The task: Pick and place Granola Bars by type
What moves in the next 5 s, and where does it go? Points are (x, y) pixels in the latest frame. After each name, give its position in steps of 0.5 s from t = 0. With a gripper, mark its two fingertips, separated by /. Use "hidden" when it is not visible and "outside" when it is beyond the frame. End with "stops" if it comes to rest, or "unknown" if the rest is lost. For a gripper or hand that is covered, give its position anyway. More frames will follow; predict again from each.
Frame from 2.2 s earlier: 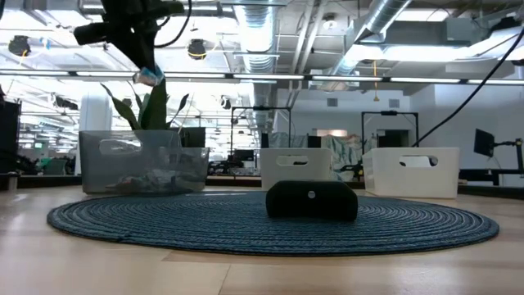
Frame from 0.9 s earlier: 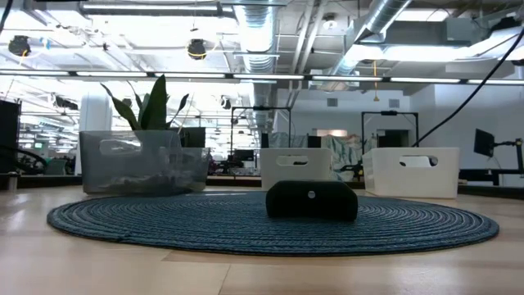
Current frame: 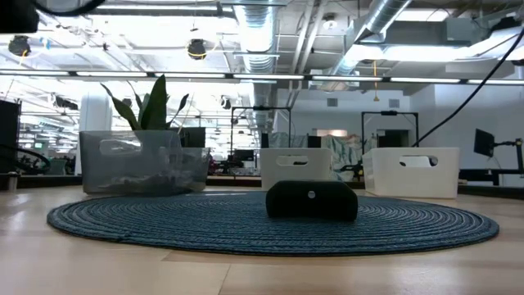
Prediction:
white wrapped granola bar: hidden hidden hidden hidden (43, 98) (112, 84) (156, 88) (154, 147) (151, 168) stops
robot's left gripper: outside outside outside outside (31, 98)/(31, 98) (161, 47)/(161, 47) (168, 88)/(168, 88) (170, 99)/(178, 95) (206, 62)/(216, 52) outside outside

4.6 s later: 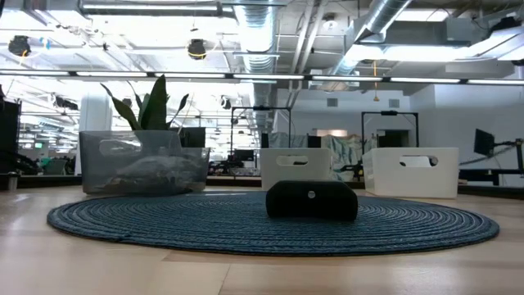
robot's left gripper: outside outside outside outside outside outside outside (100, 46)/(75, 31) (104, 53)/(80, 40) outside outside
robot's right gripper: outside outside outside (469, 44)/(449, 55) stops

